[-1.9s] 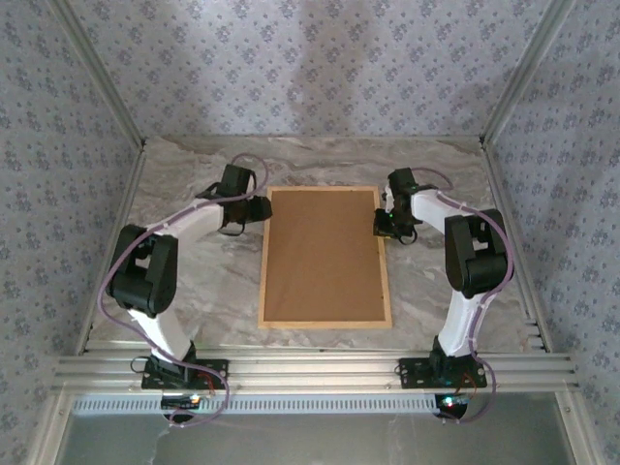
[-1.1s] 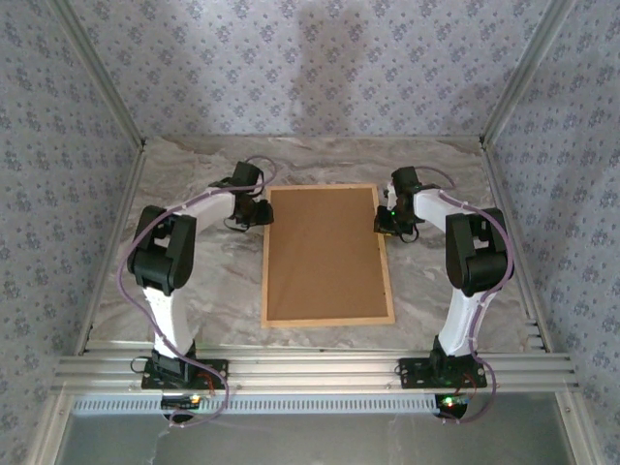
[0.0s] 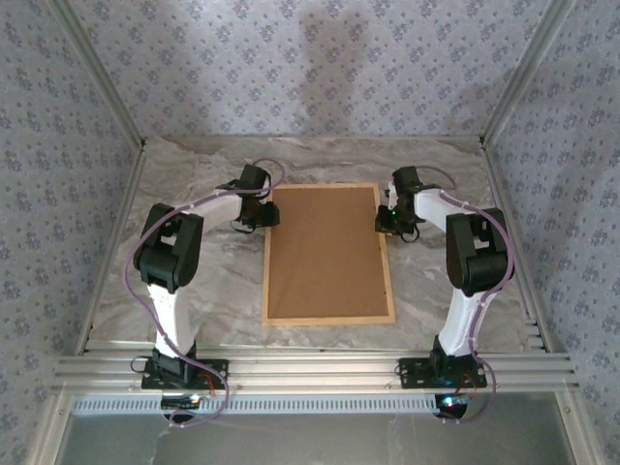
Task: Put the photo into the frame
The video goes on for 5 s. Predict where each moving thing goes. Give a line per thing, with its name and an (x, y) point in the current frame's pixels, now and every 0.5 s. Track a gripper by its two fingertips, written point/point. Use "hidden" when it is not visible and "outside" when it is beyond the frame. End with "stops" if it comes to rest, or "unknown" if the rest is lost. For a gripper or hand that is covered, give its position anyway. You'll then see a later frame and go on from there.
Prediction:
robot's left gripper: (267, 223)/(276, 222) (263, 222)/(277, 220) (258, 212)/(269, 210) (263, 218)/(271, 216) (264, 222)/(271, 220) (266, 223)/(273, 222) (266, 223)/(275, 222) (258, 221)/(275, 220) stops

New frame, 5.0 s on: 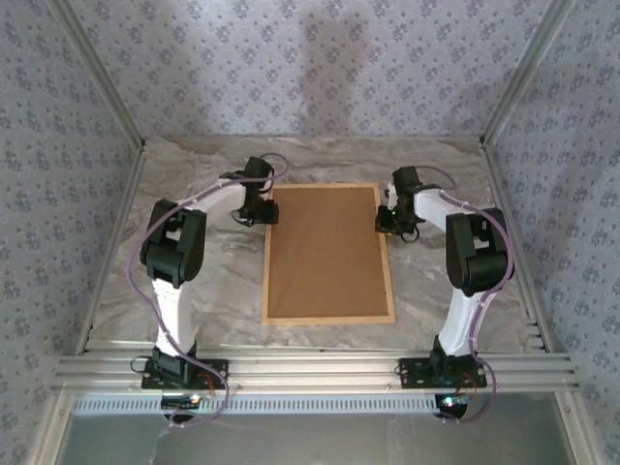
robot's left gripper: (260, 221)/(273, 221) (258, 221)/(274, 222) (259, 221)/(275, 223) (254, 212)/(271, 214) (252, 246)/(267, 245) (254, 253)/(268, 252) (255, 257)/(269, 257) (257, 257)/(272, 257) (258, 257)/(276, 257) (254, 253)/(274, 255) (250, 269)/(268, 270)

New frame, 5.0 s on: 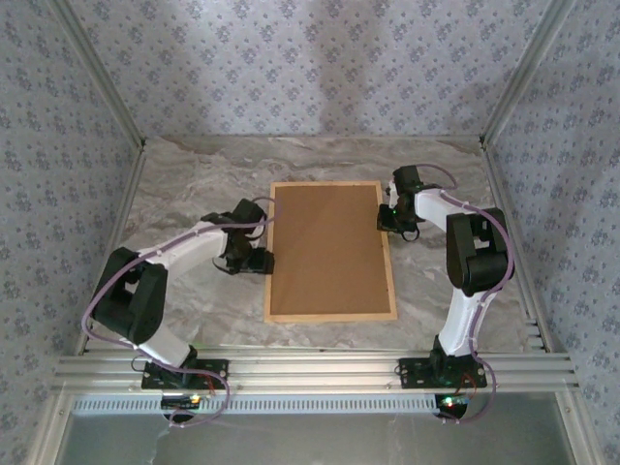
robot's left gripper: (249, 270)/(268, 271) (254, 288)/(268, 288) (256, 293)/(270, 293) (258, 294)/(274, 295) (257, 294)/(276, 296) (254, 288)/(274, 291) (257, 252)/(276, 248) (263, 254)/(281, 249) (266, 253)/(283, 249) (274, 258)/(291, 255) (265, 260)/(284, 262)
robot's right gripper: (380, 228)/(385, 229) (380, 228)/(385, 229) (380, 228)/(385, 229) (380, 227)/(385, 228) (381, 227)/(385, 228) (381, 227)/(385, 228) (378, 225)/(388, 227) (373, 222)/(388, 225) (370, 223)/(385, 227) (365, 204)/(377, 207) (329, 193)/(346, 195)

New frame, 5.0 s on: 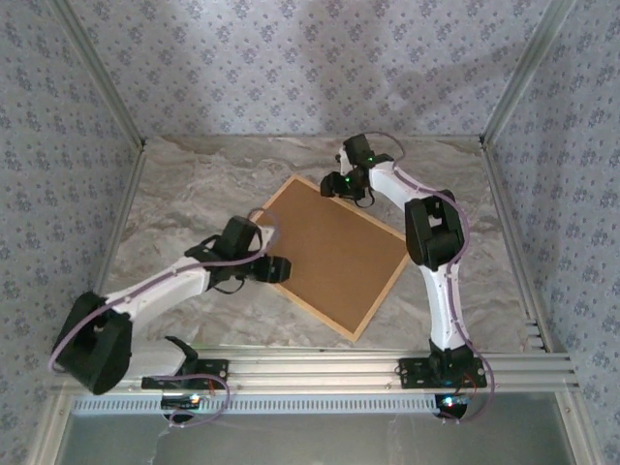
robot's left gripper: (270, 268)/(289, 271) (254, 205)/(274, 205) (260, 205)/(274, 206) (255, 210)/(260, 210) (240, 235)/(243, 234) stops
robot's right gripper: (326, 192)/(342, 195) (383, 217)/(410, 221) (397, 243)/(423, 250) (396, 236)/(422, 243) (392, 240)/(409, 244) (392, 242)/(407, 244) (391, 242)/(405, 244) (391, 246)/(405, 248) (389, 246)/(403, 248) stops

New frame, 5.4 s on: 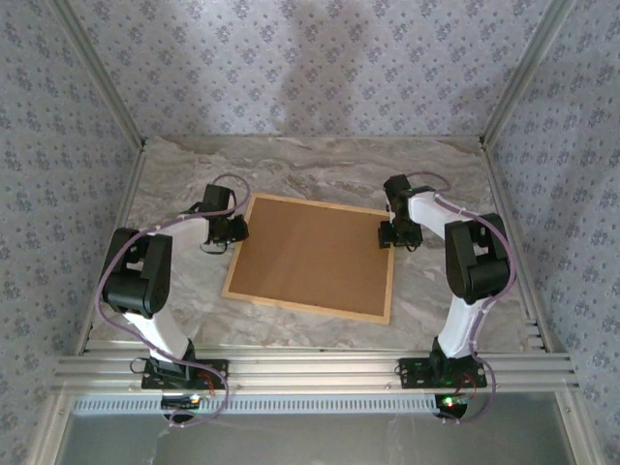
robot's left gripper: (240, 235)/(244, 234) (238, 233)/(242, 232) (238, 233)/(242, 232) (238, 233)/(242, 232) (238, 233)/(242, 232) (238, 233)/(242, 232) (237, 233)/(241, 232) (237, 233)/(241, 232) (237, 237)/(241, 236) (227, 246)/(241, 242) (226, 229)/(239, 226)
robot's right gripper: (385, 247)/(403, 246) (383, 243)/(403, 242) (392, 261)/(408, 262) (386, 279)/(400, 280) (383, 280)/(397, 281) (381, 280)/(396, 282) (378, 281)/(393, 282) (381, 255)/(398, 258) (383, 252)/(392, 254) stops

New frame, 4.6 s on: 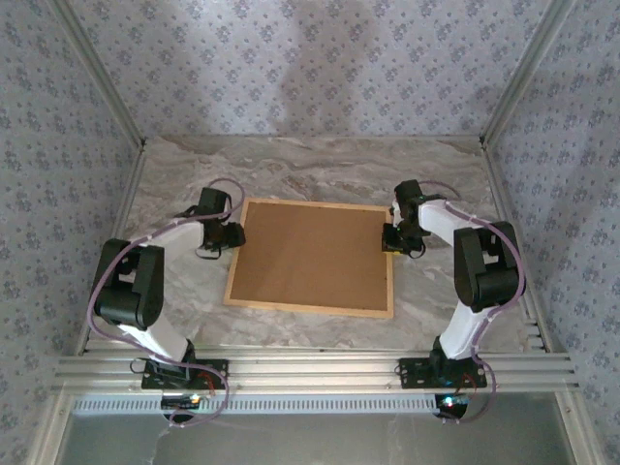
robot's left gripper: (226, 242)/(239, 239) (227, 226)/(240, 222) (229, 223)/(243, 220) (233, 223)/(247, 220) (234, 223)/(249, 221) (235, 221)/(252, 219) (235, 221)/(254, 219) (236, 219)/(255, 220) (239, 214)/(258, 213) (234, 216)/(248, 215) (221, 251)/(236, 248)

